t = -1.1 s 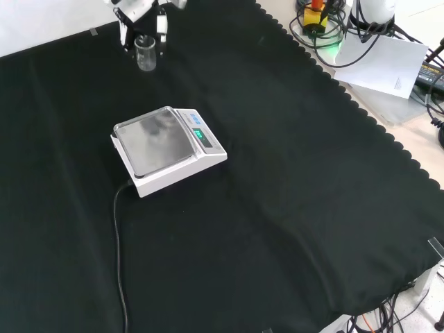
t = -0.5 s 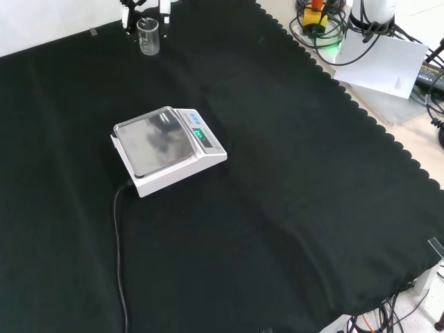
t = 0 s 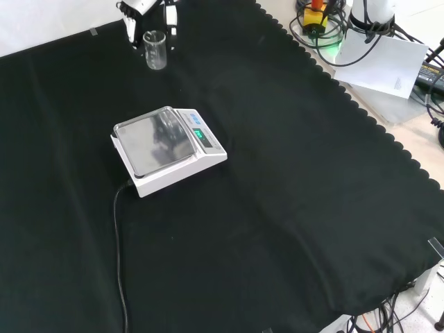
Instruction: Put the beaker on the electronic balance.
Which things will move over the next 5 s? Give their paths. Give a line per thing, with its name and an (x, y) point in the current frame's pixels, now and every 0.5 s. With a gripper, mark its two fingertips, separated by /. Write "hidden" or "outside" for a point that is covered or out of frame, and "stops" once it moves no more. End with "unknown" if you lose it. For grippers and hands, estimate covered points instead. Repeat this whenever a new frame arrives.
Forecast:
clear glass beaker: (155, 51) (162, 73) (166, 94) (160, 110) (153, 121) (150, 124) (147, 125) (143, 126) stops
robot gripper: (144, 51)/(166, 46) (150, 72)/(174, 67) (153, 92)/(178, 87) (147, 109)/(170, 102) (140, 122)/(163, 113) (137, 125)/(160, 116) (129, 128)/(159, 114) (119, 132)/(158, 112) (116, 109)/(161, 92) (117, 69)/(168, 59) (118, 29)/(174, 26)

